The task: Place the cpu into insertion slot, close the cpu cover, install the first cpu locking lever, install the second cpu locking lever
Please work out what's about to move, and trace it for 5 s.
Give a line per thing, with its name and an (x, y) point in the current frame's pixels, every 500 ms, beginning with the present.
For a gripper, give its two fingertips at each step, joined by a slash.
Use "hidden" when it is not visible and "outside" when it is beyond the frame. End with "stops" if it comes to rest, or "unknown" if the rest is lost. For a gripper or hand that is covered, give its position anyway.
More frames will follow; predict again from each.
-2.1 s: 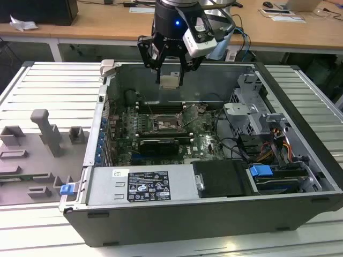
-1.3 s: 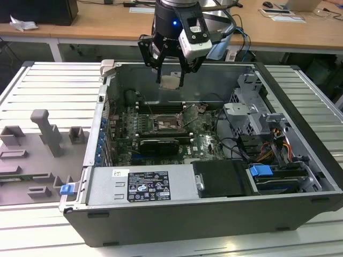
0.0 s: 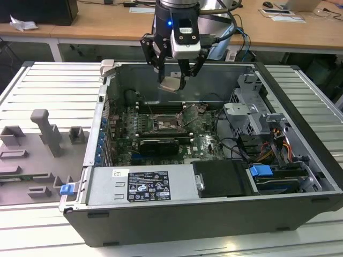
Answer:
gripper: (181, 88)/(163, 83) (181, 89)/(164, 84) (181, 90)/(165, 84) (181, 91)/(166, 84) (181, 92)/(166, 84) (181, 92)/(167, 84) (181, 93)/(168, 84) stops

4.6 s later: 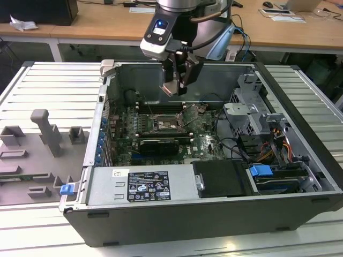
square silver CPU chip: (173, 88) (173, 89) (173, 89) (173, 90) (173, 90) (173, 91) (174, 91) (174, 93) (174, 94) stops
gripper: (180, 95)/(170, 85) (180, 95)/(170, 85) (180, 96)/(171, 85) (180, 96)/(171, 86) (180, 97)/(172, 86) (179, 98)/(172, 86) (179, 99)/(173, 87) (178, 100)/(174, 89) (178, 101)/(174, 90) stops

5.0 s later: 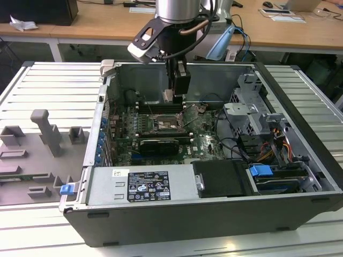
square silver CPU chip: (173, 96) (173, 98) (173, 100) (173, 102) (173, 103) (173, 105) (172, 106) (172, 107) (171, 108) (171, 110) (170, 112)
gripper: (177, 104)/(173, 92) (177, 105)/(173, 94) (176, 108)/(173, 96) (176, 111)/(173, 99) (176, 112)/(173, 100) (176, 113)/(173, 101) (176, 114)/(173, 102) (175, 115)/(173, 104) (174, 116)/(172, 105) (173, 119)/(172, 107) (173, 121)/(171, 109)

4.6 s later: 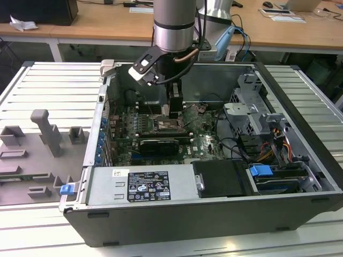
square silver CPU chip: (170, 110) (170, 113) (170, 115) (170, 117) (169, 118) (168, 119) (168, 119) stops
gripper: (173, 119)/(171, 107) (173, 121)/(171, 110) (172, 123)/(171, 112) (172, 125)/(170, 113) (171, 124)/(169, 113) (170, 125)/(168, 114) (169, 126)/(168, 115) (169, 127)/(168, 116) stops

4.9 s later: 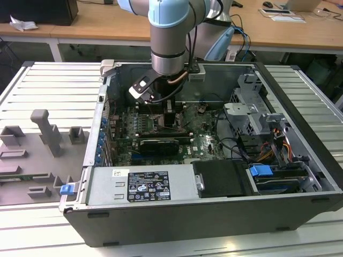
gripper: (169, 129)/(167, 118) (168, 129)/(167, 119) (168, 129)/(167, 119) (169, 130)/(167, 118) (169, 129)/(167, 117) (169, 127)/(168, 115) (168, 123)/(168, 120) (168, 121)/(168, 121) stops

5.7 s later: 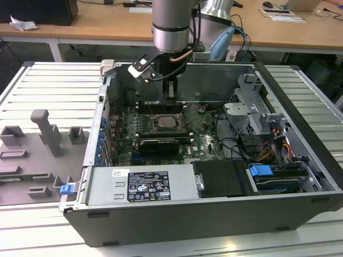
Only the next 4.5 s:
gripper: (169, 111)/(169, 111) (170, 107)/(170, 107) (174, 107)/(174, 107) (182, 107)/(182, 107) (188, 106)/(188, 106) (193, 107)/(193, 106) (197, 107)/(197, 107) (200, 108)/(200, 108) (202, 109)/(202, 109) (203, 111)/(203, 111)

